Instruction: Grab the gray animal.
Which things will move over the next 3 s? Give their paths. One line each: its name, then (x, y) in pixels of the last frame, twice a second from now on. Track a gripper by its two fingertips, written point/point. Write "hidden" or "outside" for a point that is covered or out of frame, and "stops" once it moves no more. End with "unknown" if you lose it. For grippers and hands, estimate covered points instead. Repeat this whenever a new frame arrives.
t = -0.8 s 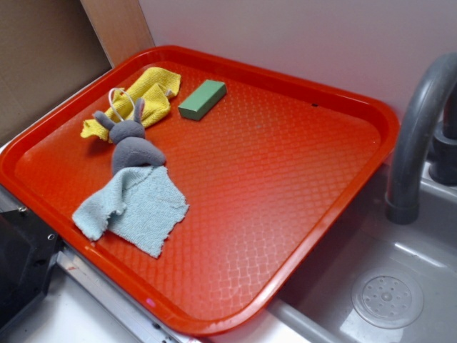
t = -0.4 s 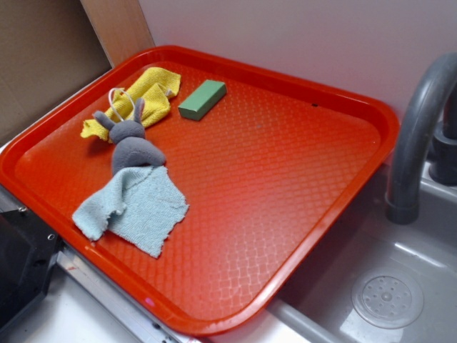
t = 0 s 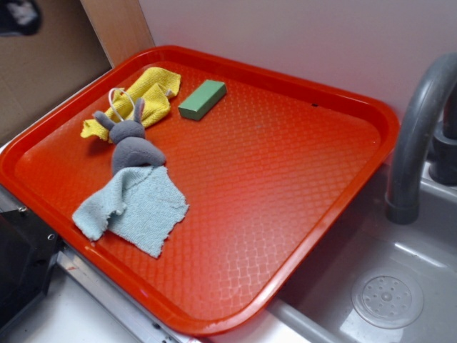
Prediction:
gray plush bunny: (132, 141) (132, 141) (132, 141) (123, 141) (113, 144) (102, 127) (96, 71)
light blue cloth: (134, 207) (134, 207) (134, 207) (128, 207) (125, 207) (125, 205) (129, 202)
black robot gripper: (0, 39)/(16, 29) (37, 79)/(92, 71) (77, 116)/(137, 111) (90, 141)/(146, 142) (86, 148)/(136, 153) (79, 130)/(124, 140) (77, 71)/(120, 87)

